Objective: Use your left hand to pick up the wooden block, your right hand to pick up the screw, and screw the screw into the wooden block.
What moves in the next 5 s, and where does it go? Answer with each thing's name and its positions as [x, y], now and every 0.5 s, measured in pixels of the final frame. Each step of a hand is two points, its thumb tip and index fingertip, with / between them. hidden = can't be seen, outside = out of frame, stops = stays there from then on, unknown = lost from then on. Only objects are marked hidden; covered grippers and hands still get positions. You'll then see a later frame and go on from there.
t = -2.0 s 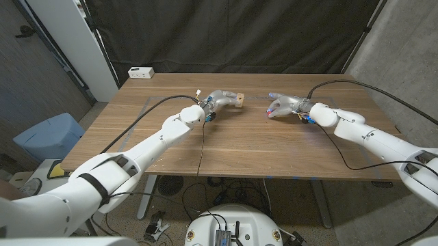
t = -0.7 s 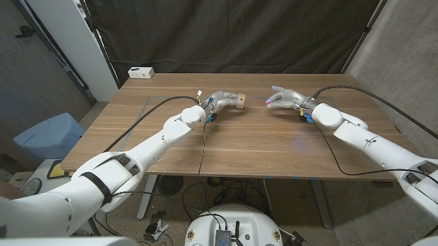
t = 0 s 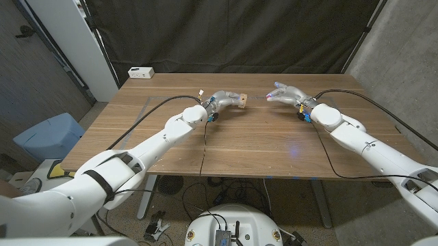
wooden block: [242, 101] [244, 100] [245, 99] [247, 98] [249, 97] [251, 96] [253, 96] [255, 97] [257, 97] stops
red screw: [268, 96] [268, 91] [268, 87] [268, 83] [268, 81] [268, 79] [267, 79] [265, 79] [263, 79] stops
left hand: [242, 103]/[240, 96] [243, 102]/[242, 96] [245, 102]/[243, 95] [246, 101]/[245, 94] [248, 100]/[246, 93] [250, 99]/[249, 91] [253, 99]/[251, 91] [256, 99]/[253, 92] [258, 100]/[255, 93] stops
right hand: [268, 100]/[267, 96] [267, 93]/[268, 90] [267, 89]/[268, 85] [267, 85]/[268, 82] [267, 82]/[269, 79] [267, 81]/[269, 78] [266, 80]/[268, 77] [264, 80]/[266, 77] [262, 80]/[265, 77] stops

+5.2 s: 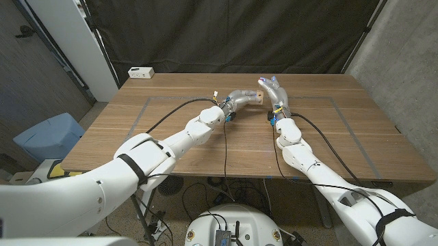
robot's right hand: [258, 79] [259, 81] [259, 83] [259, 83] [258, 84] [259, 85] [259, 86] stops

